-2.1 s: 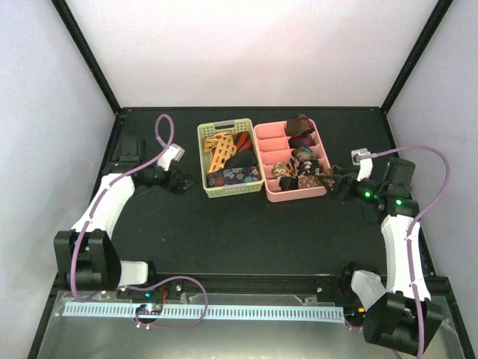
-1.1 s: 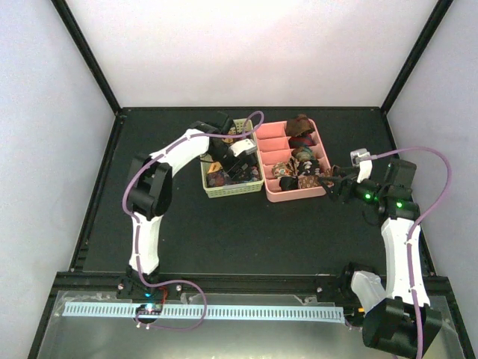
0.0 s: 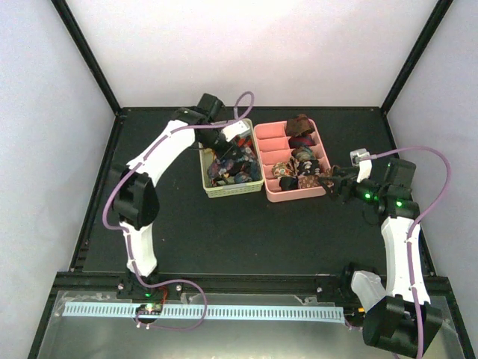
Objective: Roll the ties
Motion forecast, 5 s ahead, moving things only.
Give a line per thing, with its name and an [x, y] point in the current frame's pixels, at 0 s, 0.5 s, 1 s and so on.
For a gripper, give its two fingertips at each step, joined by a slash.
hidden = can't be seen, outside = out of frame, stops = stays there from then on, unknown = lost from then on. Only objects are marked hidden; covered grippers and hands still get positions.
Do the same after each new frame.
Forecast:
dark floral tie: [232, 166] [232, 151] [229, 129] [236, 199] [237, 226] [237, 230] [237, 230] [237, 230] [237, 230] [238, 228] [244, 220]
light green basket: [230, 158] [230, 158] [230, 158] [230, 158] [230, 158] [230, 158] [228, 143] [228, 132] stops
pink divided organizer: [293, 160] [293, 160] [293, 160] [293, 160] [293, 160] [293, 160] [289, 147] [288, 129] stops
left gripper: [235, 157]/[238, 155] [235, 138]/[238, 135] [217, 110]/[218, 106] [235, 175]/[236, 171] [229, 221]/[235, 217] [223, 221]/[229, 218] [228, 201]/[232, 199] [224, 192]/[230, 189] [198, 230]/[208, 225] [193, 231]/[198, 228] [216, 211]/[219, 208]
right gripper: [319, 182]/[320, 176] [319, 182]/[320, 176] [319, 182]/[320, 177] [318, 182]/[319, 177] [307, 194]/[308, 190] [296, 214]/[295, 210] [288, 194]/[286, 190] [283, 173]/[281, 170] [285, 200]/[284, 197] stops

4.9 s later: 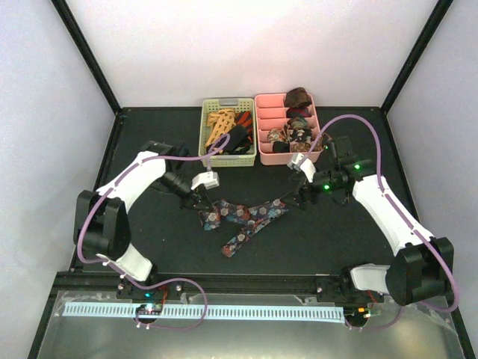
dark floral tie: [243, 220] [246, 221] [237, 219] [234, 220] [234, 221] [234, 221] [233, 223] [238, 212] [240, 209] [251, 208] [270, 210]
left gripper: [211, 212]/[214, 209] [234, 209]/[237, 206] [202, 211]/[209, 206] [219, 219]/[229, 214] [240, 214]/[250, 209] [217, 221]/[228, 216] [222, 225]/[226, 222] [232, 200]/[235, 197] [239, 195]/[241, 191] [243, 196]/[247, 190] [238, 203]/[245, 194]
right gripper: [282, 201]/[281, 197] [284, 201]/[282, 197] [285, 205]/[283, 201] [292, 211]/[290, 207] [300, 201]/[299, 198] [298, 201]/[296, 198] [295, 199]/[293, 196] [282, 199]/[280, 194] [256, 200]/[253, 193] [262, 195]/[260, 191] [292, 190]/[291, 186]

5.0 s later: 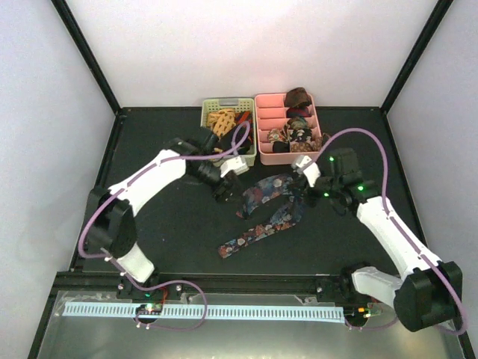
dark floral tie: [270, 210] [278, 213] [282, 214] [282, 215] [278, 215] [239, 196] [205, 178] [215, 122] [194, 148] [205, 172] [209, 170]
left gripper: [238, 203]/[245, 194] [224, 241]/[232, 233] [221, 254]/[229, 245] [226, 252]/[231, 245] [231, 237]/[234, 234] [226, 162]/[227, 158] [217, 103]/[215, 99] [180, 29]/[176, 25] [180, 22]/[174, 17] [203, 40]/[198, 35] [207, 46]/[203, 41]
right gripper: [293, 190]/[291, 185] [308, 201]/[307, 197] [315, 207]/[313, 203] [315, 209]/[314, 204] [313, 211]/[311, 203] [284, 195]/[279, 188] [249, 185]/[242, 179] [238, 178]/[233, 172] [236, 185]/[230, 180] [212, 214]/[208, 209] [207, 205]/[205, 200]

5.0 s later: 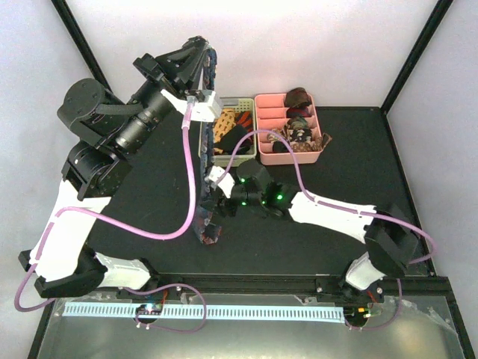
dark floral tie: [207, 172] [243, 144] [256, 168] [263, 206] [262, 213] [253, 214] [260, 213] [269, 216] [270, 216] stops
left gripper: [207, 45]/[202, 40] [209, 67]/[205, 62] [199, 131]/[197, 127] [186, 207]/[187, 204] [166, 227]/[168, 222] [159, 203]/[161, 192] [174, 172]/[175, 168] [190, 180]/[192, 177] [193, 180]/[195, 177] [193, 180]/[194, 177] [181, 203]/[187, 197]
right gripper: [204, 207]/[202, 202] [252, 166]/[250, 160] [270, 186]/[268, 180] [281, 224]/[278, 216] [272, 223]/[269, 218] [293, 207]/[290, 203] [322, 202]/[319, 198] [336, 211]/[333, 207] [328, 217]/[325, 213] [332, 215]/[329, 210] [343, 212]/[340, 207]

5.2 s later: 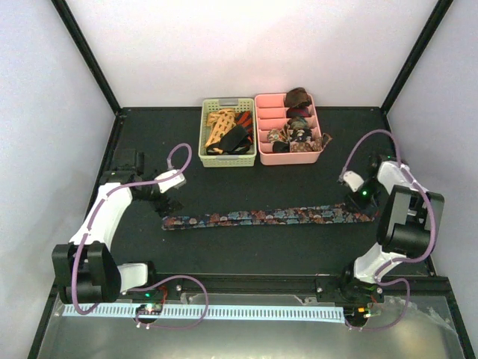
dark floral tie: [275, 217] [275, 217] [282, 215] [321, 212] [336, 211] stops
left gripper: [175, 215]/[184, 206] [175, 215]/[184, 206] [175, 215]/[184, 206] [186, 204]/[192, 199] [193, 187]/[197, 182] [208, 190]/[213, 184] [223, 220]/[232, 211] [225, 226]/[230, 215] [224, 226]/[230, 216] stops
right gripper: [348, 210]/[345, 205] [349, 208]/[346, 203] [355, 204]/[352, 200] [392, 201]/[390, 197] [394, 187]/[391, 182] [352, 187]/[348, 181] [317, 222]/[314, 217] [315, 222]/[312, 217] [315, 223]/[312, 219] [303, 212]/[299, 208] [284, 204]/[280, 199]

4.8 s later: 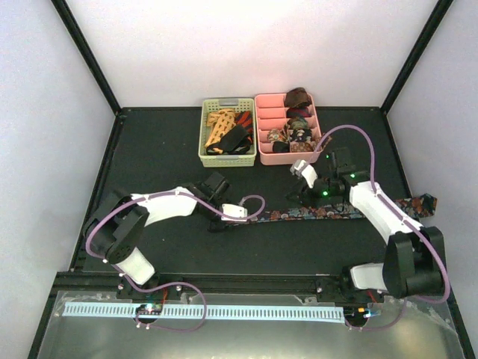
left gripper: [225, 225]/[228, 219] [225, 224]/[228, 218] [225, 223]/[228, 217] [223, 223]/[226, 215] [223, 222]/[227, 215] [237, 215]/[241, 210] [240, 217]/[245, 212] [240, 217]/[244, 212] [239, 217]/[244, 212] [239, 218]/[244, 212] [240, 220]/[249, 214]
right gripper: [290, 201]/[286, 196] [278, 208]/[274, 203] [267, 215]/[263, 210] [255, 215]/[252, 210] [251, 215]/[248, 211] [251, 215]/[248, 211] [255, 213]/[252, 208] stops

